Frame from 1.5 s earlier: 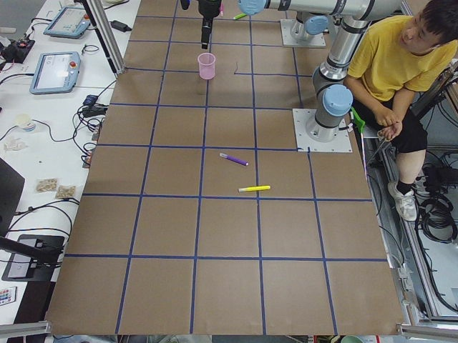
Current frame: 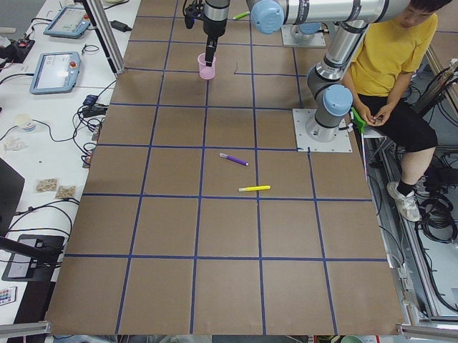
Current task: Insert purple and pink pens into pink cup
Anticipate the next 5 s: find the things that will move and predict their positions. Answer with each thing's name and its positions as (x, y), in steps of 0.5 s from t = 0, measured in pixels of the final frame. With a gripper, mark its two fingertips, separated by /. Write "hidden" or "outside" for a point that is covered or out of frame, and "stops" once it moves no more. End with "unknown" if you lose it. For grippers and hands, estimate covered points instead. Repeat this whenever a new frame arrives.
robot's left gripper: (209, 66)/(212, 50) (217, 100)/(224, 83) (227, 133)/(236, 115) (226, 154)/(236, 136) (230, 161)/(241, 144) (237, 165)/(246, 149) (239, 165)/(245, 151) (238, 165)/(243, 154) (238, 166)/(242, 156) (239, 164)/(242, 158) (238, 163)/(240, 160)
robot's right gripper: outside outside outside outside outside (224, 3)/(211, 3) (224, 8)/(212, 7) (224, 8)/(214, 8) (220, 9)/(217, 9) (219, 3)/(217, 3) outside

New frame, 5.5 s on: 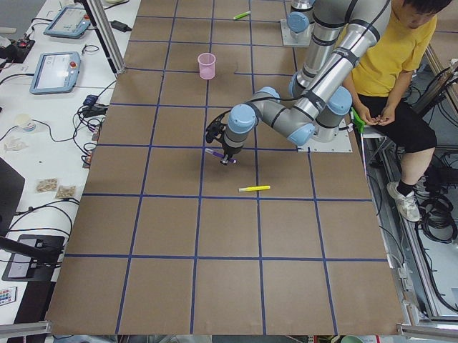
purple pen: (220, 156) (210, 128) (208, 103) (208, 95) (208, 93) (209, 91) (209, 90) (209, 91) (210, 89) (208, 75) (208, 65)
robot's left gripper: (227, 160)/(228, 157) (216, 134)/(218, 131) (214, 106)/(216, 103) (215, 94)/(217, 92) (215, 95)/(217, 93) (215, 95)/(217, 93) (215, 95)/(217, 93) (215, 95)/(217, 93) (215, 94)/(217, 92) (212, 78)/(215, 77) (212, 67)/(215, 66)
robot's right gripper: outside outside outside (211, 12)/(208, 10) (207, 32)/(204, 31) (209, 37)/(206, 36) (210, 45)/(207, 44) (214, 44)/(203, 41) (211, 19)/(197, 12) outside outside

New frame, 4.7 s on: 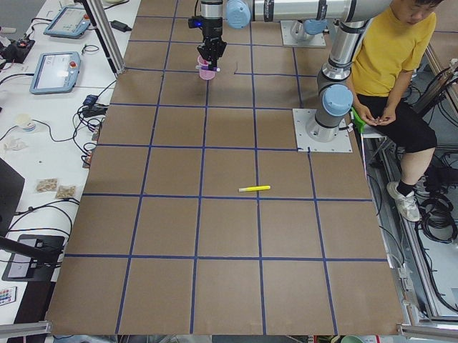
purple pen: (208, 69) (208, 63) (208, 57) (208, 53) (208, 53) (208, 53) (207, 54) (207, 59) (207, 64) stops
robot's left gripper: (212, 72)/(214, 71) (213, 65)/(216, 65) (212, 59)/(215, 59) (208, 53)/(211, 55) (207, 51)/(210, 53) (209, 51)/(212, 53) (209, 53)/(212, 55) (209, 55)/(212, 57) (209, 55)/(212, 58) (207, 53)/(215, 59) (210, 61)/(222, 66)

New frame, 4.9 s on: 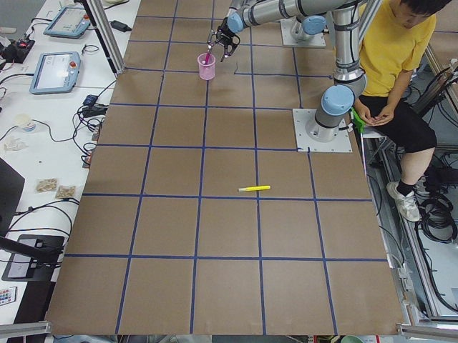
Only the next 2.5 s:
robot's left gripper: (209, 56)/(220, 63) (210, 66)/(224, 70) (205, 66)/(220, 64) (204, 62)/(215, 51) (208, 57)/(210, 42) (206, 49)/(205, 35)

